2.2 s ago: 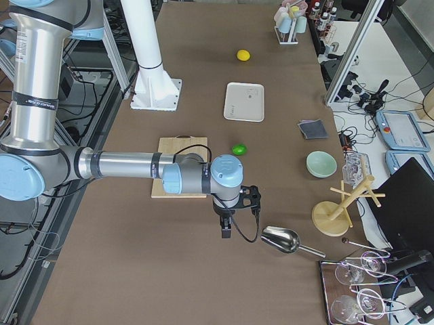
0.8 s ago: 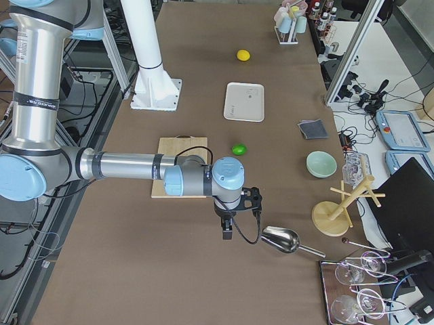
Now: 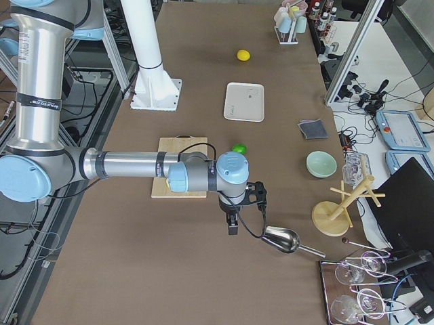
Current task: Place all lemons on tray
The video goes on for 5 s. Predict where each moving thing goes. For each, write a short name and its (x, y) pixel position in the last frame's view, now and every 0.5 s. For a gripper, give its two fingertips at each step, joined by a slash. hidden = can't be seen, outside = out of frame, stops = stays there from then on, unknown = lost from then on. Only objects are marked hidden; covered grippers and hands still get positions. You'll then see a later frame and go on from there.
robot's left gripper: outside outside outside (253, 11)/(249, 15) (251, 25)/(246, 30) (249, 38)/(244, 43) (248, 45)/(243, 51) (248, 47)/(243, 53) (247, 49)/(242, 55) (246, 53)/(242, 58) (247, 50)/(243, 53)
robot's right gripper: (229, 206)/(231, 230) (238, 197)/(242, 220) (242, 189)/(248, 211) (247, 179)/(253, 200) (246, 168)/(253, 188) (245, 159)/(253, 177) (244, 152)/(252, 169) (241, 149)/(249, 166) (239, 148)/(246, 164) (238, 147)/(245, 164) (238, 143)/(245, 160)

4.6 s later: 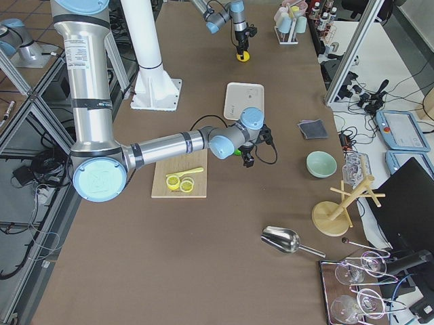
yellow lemon: (243, 56) (245, 52) (248, 49) (250, 49) (251, 52) (248, 60) (245, 68) (243, 75) hidden hidden hidden
green lemon: (239, 150) (239, 150) (239, 150) (239, 150) (239, 150) (239, 150) (240, 143) (243, 129) (245, 117) (246, 109) (244, 107)
robot's left gripper: (246, 54)/(243, 58) (247, 50)/(244, 53) (251, 48)/(248, 51) (254, 48)/(251, 51) (254, 52)/(251, 55) (250, 59)/(248, 62) (248, 67)/(245, 71) (245, 75)/(243, 78) (246, 81)/(244, 85) (248, 84)/(246, 89) (254, 75)/(252, 81)
robot's right gripper: (237, 147)/(245, 164) (237, 142)/(245, 159) (237, 139)/(245, 154) (240, 140)/(247, 155) (237, 140)/(243, 154) (236, 139)/(241, 153) (236, 140)/(241, 153) (241, 130)/(244, 138) (245, 110)/(247, 119) (246, 103)/(248, 111) (243, 103)/(244, 110)

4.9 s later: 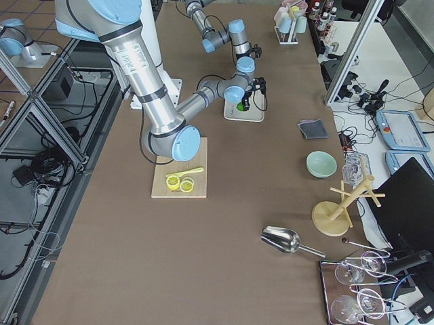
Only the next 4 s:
robot's left gripper: (251, 78)/(249, 85) (259, 60)/(257, 65) (263, 42)/(258, 48) (263, 25)/(259, 31) (251, 5)/(247, 11) outside outside stops
robot's right gripper: (243, 102)/(245, 110) (244, 103)/(245, 111) (248, 98)/(251, 111) (252, 115)/(255, 130) (243, 158)/(247, 176) (225, 197)/(226, 220) (208, 212)/(209, 238) stops

